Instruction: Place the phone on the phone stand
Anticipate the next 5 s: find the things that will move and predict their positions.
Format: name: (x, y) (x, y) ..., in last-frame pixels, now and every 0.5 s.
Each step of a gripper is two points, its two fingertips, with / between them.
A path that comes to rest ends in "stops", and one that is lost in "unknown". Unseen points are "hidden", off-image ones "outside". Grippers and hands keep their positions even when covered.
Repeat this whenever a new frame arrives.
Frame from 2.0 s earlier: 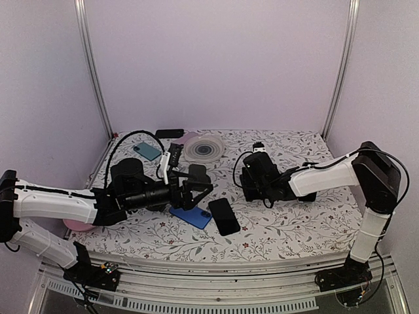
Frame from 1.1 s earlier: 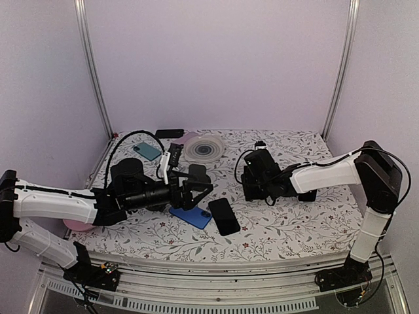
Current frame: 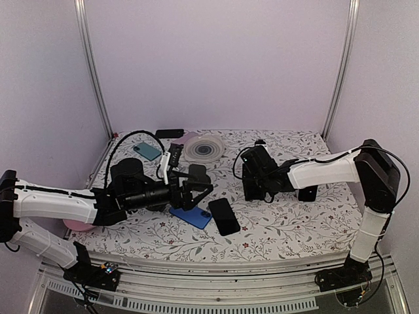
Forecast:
robot's left gripper: (199, 179)/(212, 188) (199, 179)/(212, 188) (198, 179)/(211, 188) (198, 179)/(211, 188) (195, 179)/(210, 186) (183, 179)/(204, 182) (181, 175)/(205, 177) (179, 171)/(202, 173) (186, 171)/(208, 176) (190, 176)/(205, 179) (194, 181)/(210, 182)
robot's right gripper: (248, 169)/(267, 169) (248, 169)/(267, 170) (246, 169)/(267, 170) (241, 167)/(267, 168) (249, 160)/(275, 161) (258, 166)/(283, 168) (261, 172)/(284, 175) stops

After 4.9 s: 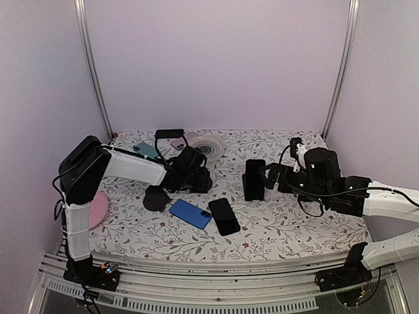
dark gray phone stand: (200, 181) (204, 184) (207, 187) stops
robot's left gripper: (192, 180)/(209, 181) (196, 186)/(213, 185) (197, 188)/(214, 187) (194, 190)/(218, 190) (194, 184)/(219, 183) (187, 187)/(210, 185) (178, 184)/(200, 180) (177, 184)/(199, 181) (177, 185)/(198, 181) (177, 189)/(198, 184) (179, 193)/(198, 186)
robot's right gripper: (259, 170)/(282, 174) (256, 173)/(278, 177) (251, 179)/(273, 181) (246, 185)/(269, 186) (235, 198)/(260, 195) (230, 213)/(255, 207) (224, 219)/(249, 212) (212, 224)/(237, 214) (214, 230)/(239, 219) (212, 229)/(235, 219) (213, 227)/(231, 219)

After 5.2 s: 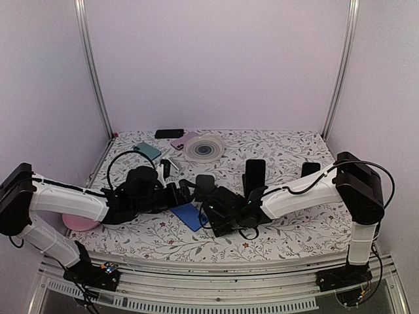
robot's left gripper: (181, 195)/(199, 188) (183, 199)/(201, 191) (185, 201)/(202, 193) (187, 203)/(203, 194) (187, 203)/(203, 194) (187, 203)/(203, 194) (188, 209)/(204, 201) (190, 211)/(206, 203) (189, 209)/(205, 201) (182, 207)/(198, 198) (180, 208)/(195, 199)
robot's right gripper: (213, 227)/(231, 219) (216, 228)/(234, 220) (221, 228)/(240, 220) (218, 231)/(242, 219) (215, 231)/(236, 219) (217, 229)/(233, 220) (221, 230)/(236, 223) (219, 231)/(237, 223) (209, 228)/(232, 217) (207, 228)/(230, 217) (205, 222)/(228, 211)

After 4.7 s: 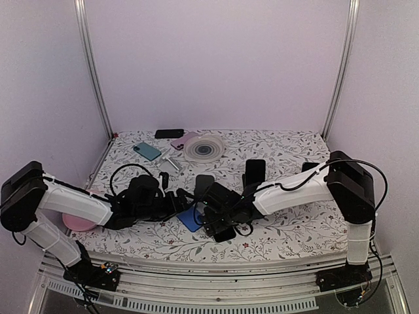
black phone: (219, 223) (219, 223) (221, 223) (222, 224) (221, 224) (221, 224) (222, 223) (223, 223) (225, 223) (228, 223) (229, 222)
robot's left gripper: (181, 207)/(196, 199) (179, 207)/(195, 198) (180, 207)/(195, 197) (187, 208)/(201, 200) (188, 207)/(201, 198) (187, 207)/(200, 198) (185, 205)/(199, 197) (185, 205)/(199, 197) (186, 206)/(199, 197) (190, 209)/(202, 201) (202, 206)/(211, 201)
robot's right gripper: (207, 225)/(230, 214) (206, 222)/(227, 211) (208, 219)/(226, 211) (214, 217)/(231, 209) (212, 224)/(234, 212) (208, 225)/(228, 212) (210, 221)/(226, 212) (210, 221)/(227, 211) (214, 222)/(230, 212) (216, 220)/(233, 210) (217, 219)/(234, 210)

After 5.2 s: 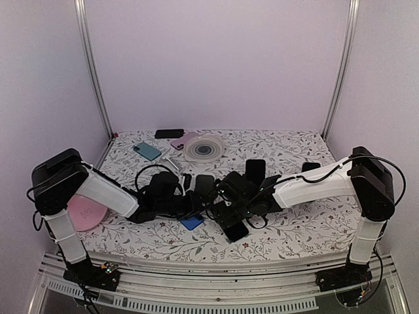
black phone: (229, 222) (229, 221) (229, 220) (228, 219) (228, 219) (227, 212) (225, 203) (223, 200) (220, 198) stops
robot's left gripper: (205, 208)/(213, 203) (210, 209)/(217, 205) (214, 211)/(219, 207) (218, 207)/(218, 207) (219, 207)/(219, 207) (217, 199)/(217, 198) (213, 191)/(214, 191) (209, 185)/(210, 185) (207, 185)/(208, 185) stops
robot's right gripper: (217, 218)/(234, 209) (217, 217)/(234, 208) (216, 216)/(234, 207) (217, 216)/(234, 207) (215, 215)/(236, 205) (215, 212)/(238, 201) (217, 209)/(237, 197) (225, 205)/(241, 191) (224, 207)/(238, 193) (226, 219)/(233, 204) (225, 222)/(228, 210)

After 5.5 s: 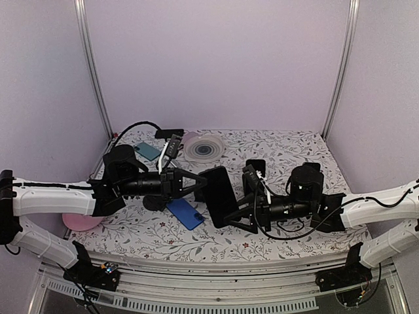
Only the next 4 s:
black phone: (219, 197) (219, 197) (219, 196) (219, 196) (219, 197) (219, 193) (219, 188) (220, 184) (220, 183)
robot's left gripper: (206, 180)/(206, 180) (206, 180)/(206, 180) (205, 179)/(205, 179) (205, 178)/(205, 178) (203, 170)/(204, 173) (196, 167)/(204, 170) (192, 166)/(209, 165) (199, 168)/(221, 166) (168, 163)/(187, 153)
robot's right gripper: (225, 221)/(226, 212) (225, 221)/(225, 214) (224, 221)/(225, 215) (224, 218)/(224, 216) (224, 218)/(224, 217) (222, 211)/(223, 210) (222, 206)/(223, 205) (223, 203)/(224, 202) (223, 202)/(224, 201)

